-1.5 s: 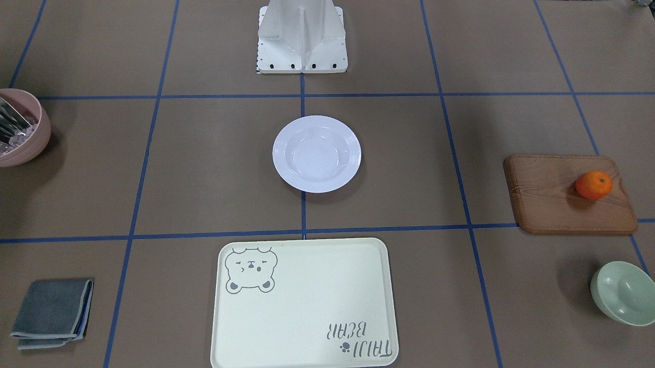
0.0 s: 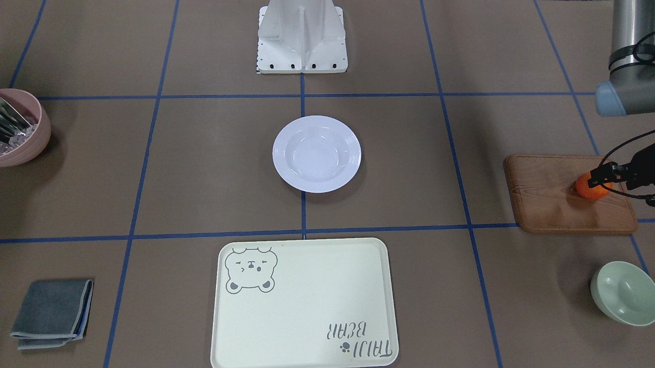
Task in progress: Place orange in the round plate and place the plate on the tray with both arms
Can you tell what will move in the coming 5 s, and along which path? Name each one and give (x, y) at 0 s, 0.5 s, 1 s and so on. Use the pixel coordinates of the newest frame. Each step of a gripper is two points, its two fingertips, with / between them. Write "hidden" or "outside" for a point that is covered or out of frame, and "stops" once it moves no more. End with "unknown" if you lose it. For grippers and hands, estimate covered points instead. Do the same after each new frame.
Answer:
orange: (593, 185) (593, 185) (593, 185) (593, 184) (593, 179) (593, 175) (551, 172) (469, 157) (393, 145) (357, 151) (321, 156)
robot's left gripper: (628, 186)/(592, 184) (617, 191)/(583, 187) (612, 192)/(578, 187) (613, 189)/(579, 185) (599, 183)/(574, 179) (605, 175)/(576, 174) (543, 169)/(511, 170) (430, 144)/(399, 148) (370, 142)/(342, 146) (332, 151)/(305, 154) (330, 151)/(299, 155)

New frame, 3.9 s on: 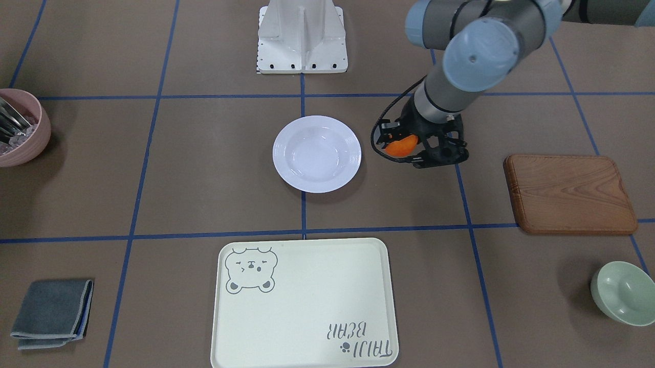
orange: (400, 144) (365, 149) (329, 155) (310, 157) stops
robot's left gripper: (382, 140)/(353, 143) (335, 151)/(308, 155) (328, 152)/(300, 155) (354, 148)/(318, 152) (423, 164)/(384, 168) (460, 173)/(420, 177) (476, 177)/(436, 183) (480, 180)/(441, 186) (505, 186)/(465, 191) (520, 187)/(479, 192) (527, 187)/(485, 192)
robot's right gripper: outside outside outside outside outside (107, 165)/(76, 168) (211, 154)/(182, 156) (267, 138)/(239, 146) (281, 136)/(257, 148) (293, 137)/(269, 148) (288, 139)/(267, 151)

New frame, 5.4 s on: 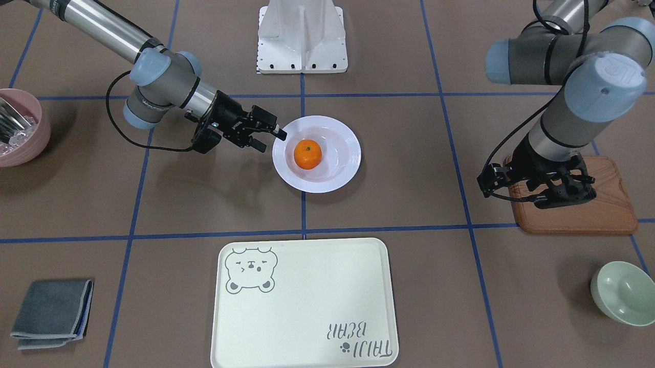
orange: (307, 154) (307, 154) (307, 154) (307, 154) (308, 154) (308, 154) (311, 154) (314, 154) (316, 154) (320, 154) (330, 156)
white round plate: (316, 153) (316, 153) (316, 153) (316, 153) (317, 153) (317, 153) (320, 154) (323, 154) (325, 154) (328, 154) (334, 155)
robot's right gripper: (287, 139)/(267, 151) (289, 140)/(270, 151) (297, 143)/(278, 154) (301, 143)/(281, 154) (304, 144)/(284, 155) (306, 145)/(286, 156) (310, 145)/(290, 155) (311, 144)/(292, 154) (313, 141)/(294, 152) (316, 141)/(300, 149) (315, 144)/(304, 149)

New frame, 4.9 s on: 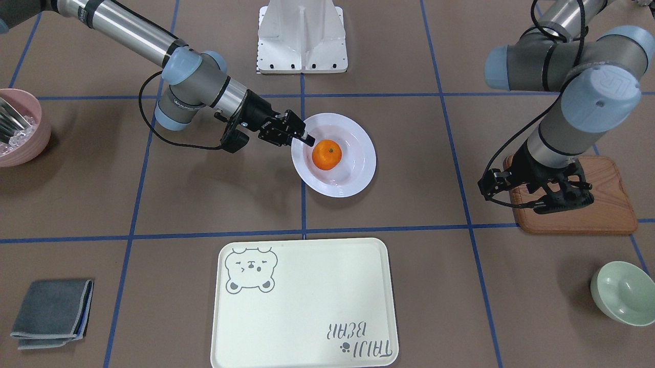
orange: (326, 154) (338, 161) (349, 164) (355, 163) (341, 201) (326, 250) (322, 291) (319, 313) (319, 319) (321, 322) (323, 325)
white round plate: (334, 155) (336, 155) (339, 154) (344, 153) (331, 189) (318, 235) (315, 275) (313, 297) (312, 303) (314, 306) (317, 310)
robot's left gripper: (527, 190)/(487, 195) (527, 190)/(486, 195) (527, 190)/(486, 196) (527, 190)/(486, 196) (530, 192)/(490, 198) (535, 192)/(494, 199) (567, 201)/(522, 204) (594, 205)/(547, 206) (612, 206)/(563, 208) (616, 207)/(567, 209) (618, 207)/(568, 209)
robot's right gripper: (315, 144)/(304, 149) (314, 145)/(307, 148) (312, 145)/(311, 145) (314, 142)/(314, 143) (302, 174)/(301, 174) (283, 224)/(282, 224) (287, 256)/(286, 256) (289, 267)/(288, 267) (292, 275)/(291, 274) (297, 281)/(296, 280) (297, 282)/(296, 282)

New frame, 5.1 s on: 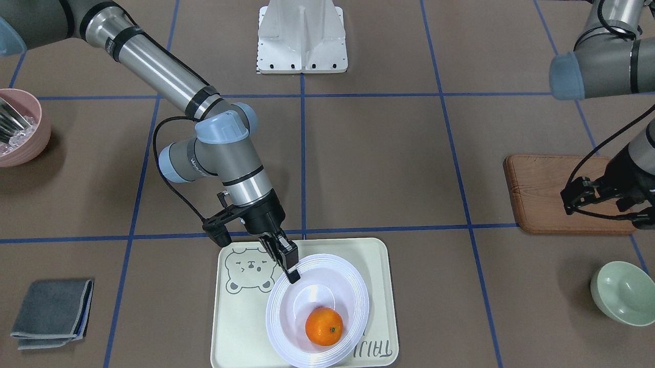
robot's left gripper: (618, 207)/(569, 209) (618, 207)/(569, 209) (618, 208)/(568, 210) (618, 208)/(569, 210) (619, 207)/(569, 210) (634, 203)/(585, 206) outside/(624, 194) outside outside outside outside
robot's right gripper: (297, 283)/(296, 282) (295, 283)/(294, 282) (294, 285)/(283, 278) (282, 273)/(255, 264) (247, 253)/(211, 245) (134, 247)/(91, 244) (22, 216)/outside outside outside outside outside

